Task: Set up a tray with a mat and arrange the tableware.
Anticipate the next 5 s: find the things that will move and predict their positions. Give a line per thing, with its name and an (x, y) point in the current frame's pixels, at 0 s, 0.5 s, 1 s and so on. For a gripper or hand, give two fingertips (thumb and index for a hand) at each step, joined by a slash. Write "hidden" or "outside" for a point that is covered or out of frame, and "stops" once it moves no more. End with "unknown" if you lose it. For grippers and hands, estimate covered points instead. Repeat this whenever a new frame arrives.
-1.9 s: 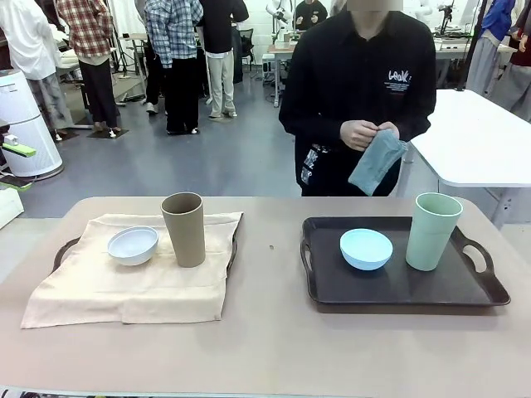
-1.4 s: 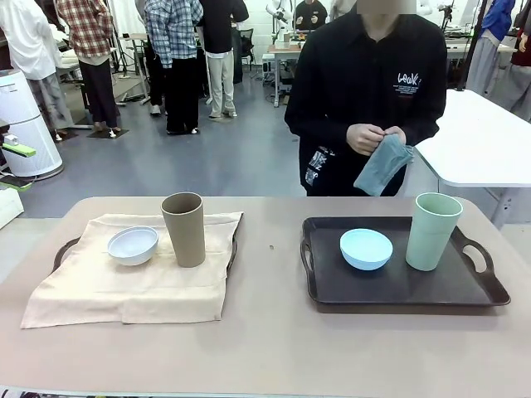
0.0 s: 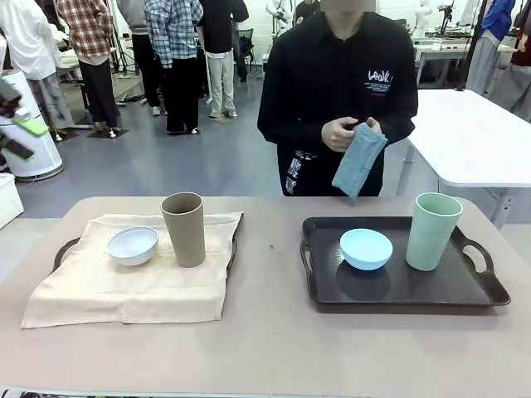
teal cloth mat: (359, 159) (355, 162) (358, 161) (362, 157) (367, 153) (371, 149) (372, 147) (354, 152) (339, 157) (332, 155) (340, 149)
hand on the left: (358, 121)/(354, 133) (356, 124)/(350, 137) (354, 130)/(346, 137) (346, 128)/(339, 136) (339, 127)/(333, 134) (331, 126)/(327, 132) (324, 123)/(321, 130) (322, 116)/(320, 123) (329, 110)/(328, 117) (332, 102)/(332, 109) (338, 98)/(337, 105)
hand on the right: (368, 121)/(373, 132) (357, 126)/(365, 134) (363, 130)/(370, 137) (379, 135)/(386, 143) (396, 141)/(402, 149) (413, 146)/(418, 155) (422, 155)/(426, 164) (399, 171)/(401, 179) (378, 166)/(376, 176) (364, 119)/(359, 128) (361, 105)/(356, 112)
robot's left gripper: (40, 137)/(30, 161) (87, 119)/(69, 135) (109, 113)/(90, 128) (236, 123)/(210, 129) (234, 113)/(209, 120) (289, 160)/(259, 158) (297, 222)/(270, 213) (292, 199)/(264, 190) (333, 184)/(304, 181) (342, 186)/(314, 183) (341, 196)/(313, 192)
robot's right gripper: outside outside outside outside outside outside outside outside (512, 140)/outside (514, 140)/outside (482, 172)/(522, 189)

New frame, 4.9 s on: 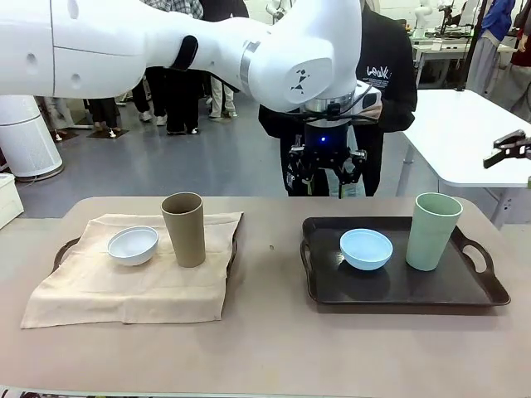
tall green cup: (432, 231) (432, 231) (432, 231) (428, 230) (427, 230) (426, 231) (423, 233) (423, 233) (423, 233) (417, 235) (414, 236)
teal cloth mat: (340, 152) (339, 140) (340, 138) (340, 140) (342, 145) (341, 147) (339, 148) (339, 147) (336, 151) stops
hand on the left: (338, 98)/(337, 105) (340, 99)/(338, 106) (341, 101)/(339, 108) (342, 105)/(340, 112) (343, 109)/(342, 117) (343, 112)/(341, 119) (340, 114)/(339, 121) (339, 112)/(338, 119) (336, 117)/(334, 124) stops
hand on the right: (361, 106)/(356, 114) (362, 100)/(358, 107) (365, 101)/(360, 109) (365, 107)/(361, 115) (367, 113)/(363, 120) (366, 114)/(362, 122) (361, 116)/(357, 124) (363, 112)/(358, 120) (358, 119)/(354, 128) (359, 119)/(355, 127) (363, 119)/(360, 127)
robot's left gripper: (341, 195)/(313, 191) (342, 205)/(315, 201) (342, 205)/(315, 201) (348, 219)/(322, 214) (350, 221)/(325, 217) (348, 225)/(323, 221) (348, 229)/(323, 224) (347, 230)/(322, 225) (347, 233)/(322, 228) (348, 238)/(323, 234) (343, 240)/(337, 240)
robot's right gripper: (487, 166)/(529, 183) (468, 179)/(498, 195) (462, 183)/(491, 198) (426, 203)/(451, 215) (431, 210)/(461, 221) (434, 217)/(470, 228) (421, 220)/(454, 232) (421, 222)/(455, 234) (410, 231)/(442, 244) (398, 235)/(431, 248) (403, 245)/(412, 249)

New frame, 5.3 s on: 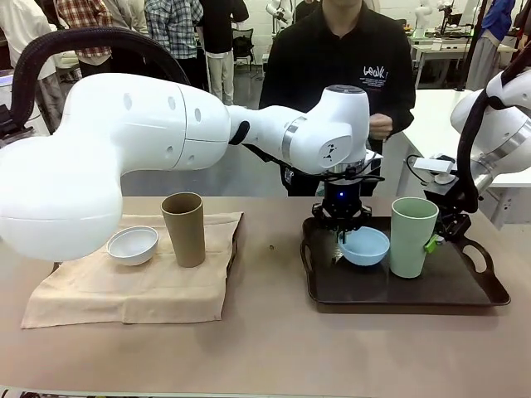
light blue bowl: (363, 246) (361, 230) (359, 213) (365, 181) stops
tall green cup: (412, 236) (438, 226) (463, 216) (505, 185) (512, 182) stops
teal cloth mat: (338, 160) (340, 161) (342, 162) (361, 145) (380, 189) (393, 228) (404, 261) (410, 279) (409, 276) stops
hand on the left: (329, 119)/(328, 126) (307, 113)/(305, 119) (285, 107)/(283, 112) (286, 87)/(287, 91) (293, 160)/(299, 170) (307, 221)/(312, 234) (320, 264)/(321, 282) (305, 250)/(302, 268) (297, 221)/(296, 228) (301, 209)/(298, 216) (296, 202)/(292, 210)
hand on the right: (368, 119)/(366, 126) (392, 113)/(390, 120) (417, 107)/(415, 115) (448, 78)/(446, 85) (477, 151)/(484, 158) (501, 216)/(511, 223) (516, 264)/(529, 275) (491, 254)/(504, 269) (459, 222)/(471, 228) (433, 210)/(443, 212) (400, 202)/(406, 208)
robot's left gripper: (344, 241)/(338, 240) (343, 238)/(341, 238) (336, 219)/(334, 219) (339, 174)/(337, 174) stops
robot's right gripper: (398, 241)/(421, 250) (404, 243)/(415, 248) (430, 220)/(462, 238) (488, 187)/(528, 217) (495, 181)/outside stops

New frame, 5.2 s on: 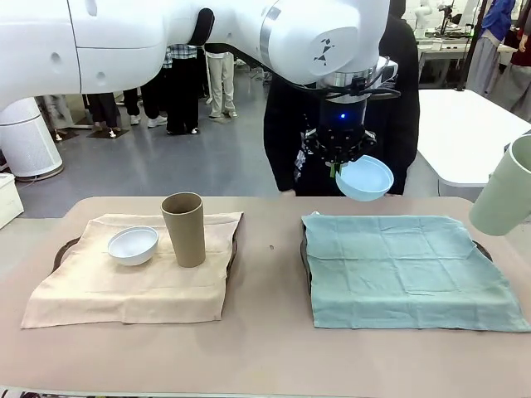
light blue bowl: (364, 178) (363, 190) (363, 202) (359, 210) (355, 226) (359, 226) (358, 235) (356, 238) stops
tall green cup: (510, 182) (477, 185) (445, 189) (434, 200) (429, 208) (421, 218) (417, 222) (420, 223) stops
hand on the left: (294, 200)/(290, 208) (295, 201)/(291, 209) (296, 201)/(292, 210) (282, 200)/(277, 208) (275, 200)/(270, 208) stops
hand on the right: (387, 198)/(391, 206) (390, 200)/(394, 209) (393, 203)/(397, 211) (375, 203)/(379, 211) (369, 200)/(373, 207) (366, 199)/(370, 207) stops
robot's left gripper: (337, 174)/(335, 174) (335, 186)/(333, 186) (337, 203)/(336, 203) (336, 205)/(334, 205) (331, 225)/(330, 225) (336, 228)/(334, 228) (335, 234)/(334, 234) (341, 235)/(326, 236) (351, 231)/(314, 233) (350, 214)/(311, 215) (317, 179)/(275, 175)
robot's right gripper: (493, 182)/outside (472, 187)/(509, 216) (420, 190)/(440, 211) (423, 196)/(442, 216) (417, 208)/(433, 225) (410, 218)/(425, 234) (407, 222)/(421, 238) (409, 222)/(426, 241) (429, 227)/(445, 246) (458, 219)/(471, 238) (514, 186)/(500, 200)

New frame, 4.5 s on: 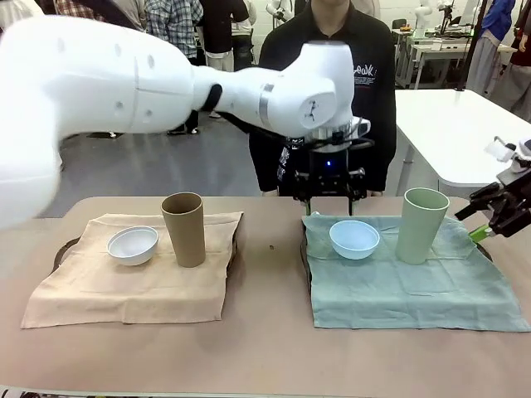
hand on the left: (276, 198)/(272, 206) (275, 198)/(271, 206) (276, 198)/(272, 206) (278, 197)/(274, 205) (276, 197)/(272, 205) (272, 197)/(268, 205) (270, 196)/(266, 203) (275, 194)/(270, 200) (279, 191)/(274, 196) (280, 190)/(275, 194) (275, 192)/(270, 196)
robot's left gripper: (350, 214)/(311, 215) (317, 179)/(275, 175) (320, 186)/(279, 181) (323, 182)/(281, 178) (305, 166)/(262, 161) (235, 145)/(191, 137) (231, 118)/(188, 122) (171, 106)/(132, 120) (112, 53)/(93, 93) (27, 45)/(30, 96) (39, 54)/(38, 103)
robot's right gripper: (458, 219)/(471, 238) (514, 186)/(500, 200) (513, 187)/(499, 201) (512, 187)/(499, 201) (506, 179)/(487, 189) (473, 180)/(448, 185) (481, 180)/(480, 167) (529, 172)/outside (529, 172)/outside (529, 172)/outside outside

